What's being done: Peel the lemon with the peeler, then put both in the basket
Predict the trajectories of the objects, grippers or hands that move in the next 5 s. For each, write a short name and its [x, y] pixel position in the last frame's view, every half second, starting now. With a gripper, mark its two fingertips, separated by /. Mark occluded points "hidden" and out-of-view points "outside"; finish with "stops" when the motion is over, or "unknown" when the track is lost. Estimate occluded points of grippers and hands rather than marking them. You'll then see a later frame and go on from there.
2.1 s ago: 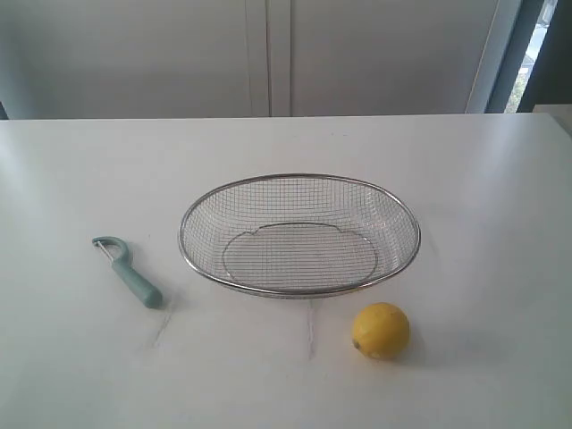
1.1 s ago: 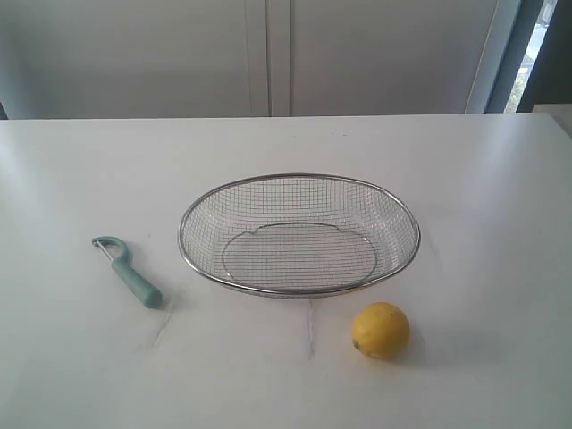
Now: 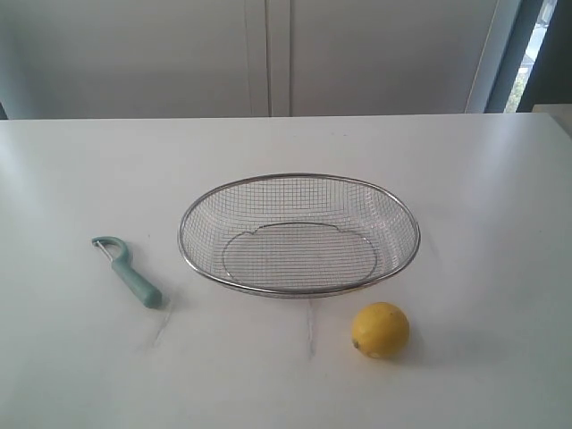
robot's right gripper: outside outside outside outside outside outside outside outside [267, 59]/[267, 59] [377, 103]/[377, 103] [244, 187]/[244, 187]

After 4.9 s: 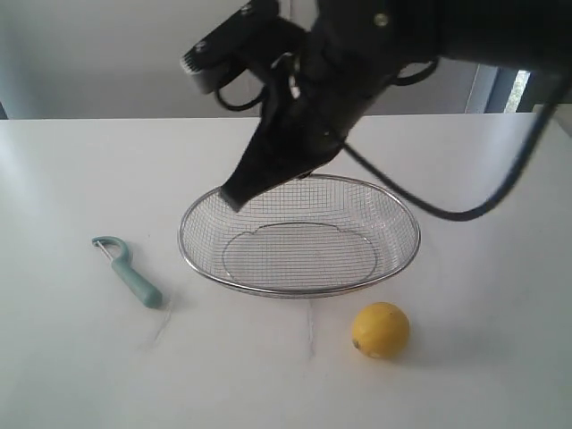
teal peeler: [128, 272] [128, 272] [128, 272] [128, 272] [128, 272] [128, 272] [128, 272] [122, 266] [110, 222] [143, 152] [205, 134]
oval wire mesh basket: [299, 235] [299, 235] [299, 235] [299, 235] [304, 234] [310, 233] stops
robot's right gripper: [277, 171]/[277, 171] [126, 219]/[126, 219] [100, 241]/[115, 228] [98, 281]/[134, 245] [117, 289]/[152, 255] [125, 298]/[156, 268] [123, 308]/[154, 277] [129, 298]/[147, 280] [106, 239]/[124, 223] [156, 177]/[174, 160] [217, 161]/[235, 143]

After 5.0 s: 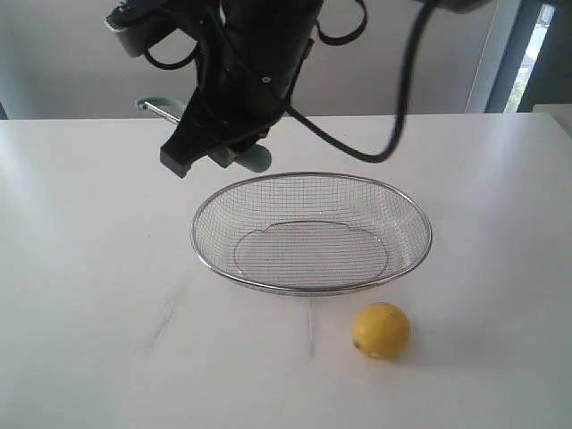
teal peeler: [205, 134] [359, 153] [478, 127] [476, 116] [476, 116] [476, 116] [476, 116] [476, 116] [476, 116] [473, 113] [491, 118]
robot's left gripper: outside outside outside outside outside outside outside outside outside [120, 236]/[124, 239] [273, 230]/[276, 233]
robot's right gripper: [217, 161]/[235, 143] [365, 187]/[386, 167] [482, 167]/[511, 150] [480, 155]/[510, 137] [480, 155]/[509, 138] [479, 155]/[509, 139] [478, 156]/[509, 139] [478, 156]/[509, 139] [478, 156]/[509, 139] [476, 153]/[506, 136] [493, 156]/[523, 140]

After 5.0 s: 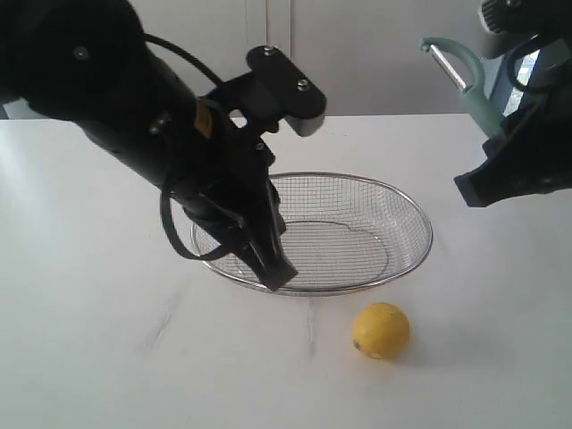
teal peeler: [491, 118] [476, 136] [481, 165] [493, 169] [497, 158] stops
robot's left gripper: [273, 230]/[276, 233] [330, 261]/[333, 265] [367, 285]/[370, 289] [400, 309]/[420, 344] [383, 325]/[420, 398] [385, 323]/[419, 393] [384, 320]/[414, 389] [388, 313]/[416, 382] [387, 305]/[414, 374] [384, 302]/[412, 378] [383, 303]/[406, 379]
robot's right gripper: [493, 156]/[523, 140] [481, 172]/[507, 158] [484, 203]/[506, 189] [501, 203]/[524, 189] [500, 193]/[524, 179] stops

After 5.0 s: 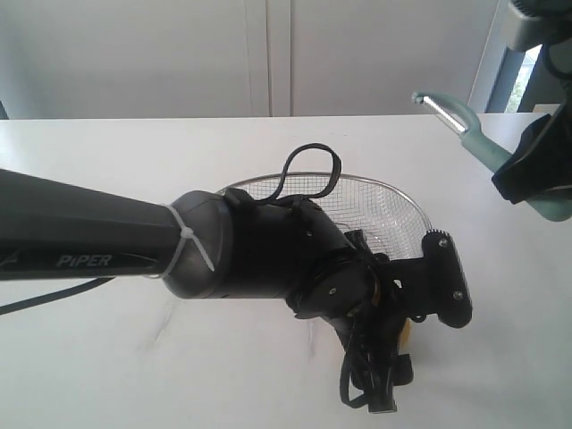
teal peeler: [497, 156] [496, 156] [496, 156] [496, 156] [496, 156] [493, 152] [490, 137] [457, 133] [366, 166] [275, 199] [235, 212]
yellow lemon: [381, 331] [381, 331] [381, 331] [380, 332] [371, 349] [365, 300] [273, 209] [186, 97] [184, 101] [183, 106] [184, 114]
robot's left gripper: [383, 303]/[406, 379] [385, 303]/[404, 378] [384, 305]/[401, 373] [377, 313]/[392, 377] [372, 320]/[390, 383] [364, 270]/[385, 338] [267, 189]/[289, 236] [188, 84]/[189, 117] [180, 74]/[185, 106] [179, 85]/[185, 123] [172, 107]/[183, 150]
robot's right gripper: [499, 191]/[524, 178] [498, 190]/[523, 178] [498, 190]/[523, 178] [498, 190]/[523, 178] [498, 190]/[523, 178] [497, 187]/[522, 175] [493, 173]/[518, 161] [463, 165]/[488, 156] [336, 228]/[356, 231] [242, 229]/[264, 237] [230, 223]/[252, 231]

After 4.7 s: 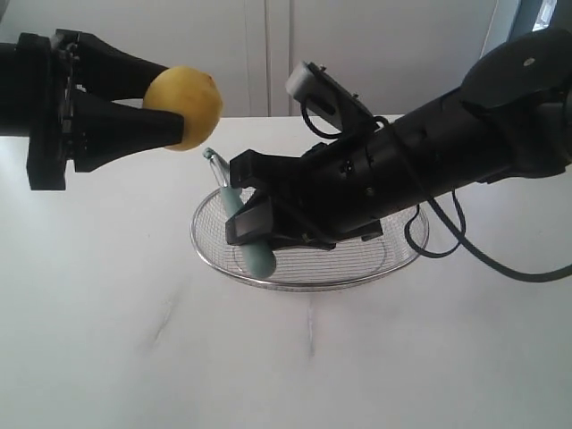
teal peeler: [239, 213] [232, 212] [226, 212] [219, 211] [220, 210] [229, 197] [268, 166] [338, 135] [318, 186] [248, 228] [218, 221]
yellow lemon: [182, 108] [186, 118] [189, 127] [193, 137] [188, 139] [187, 142] stops
robot's left gripper: [178, 89]/[185, 130] [171, 114]/[183, 156] [171, 112]/[184, 155] [186, 114]/[199, 158] [180, 118]/[195, 163] stops
robot's right gripper: [228, 233]/[251, 240] [228, 221]/[251, 230] [219, 219]/[241, 230] [203, 229]/[226, 240] [205, 228]/[228, 238] [213, 218]/[236, 229] [234, 184]/[257, 194] [297, 150]/[324, 157] [330, 227]/[354, 233] [225, 257]/[245, 267] [200, 242]/[219, 255]

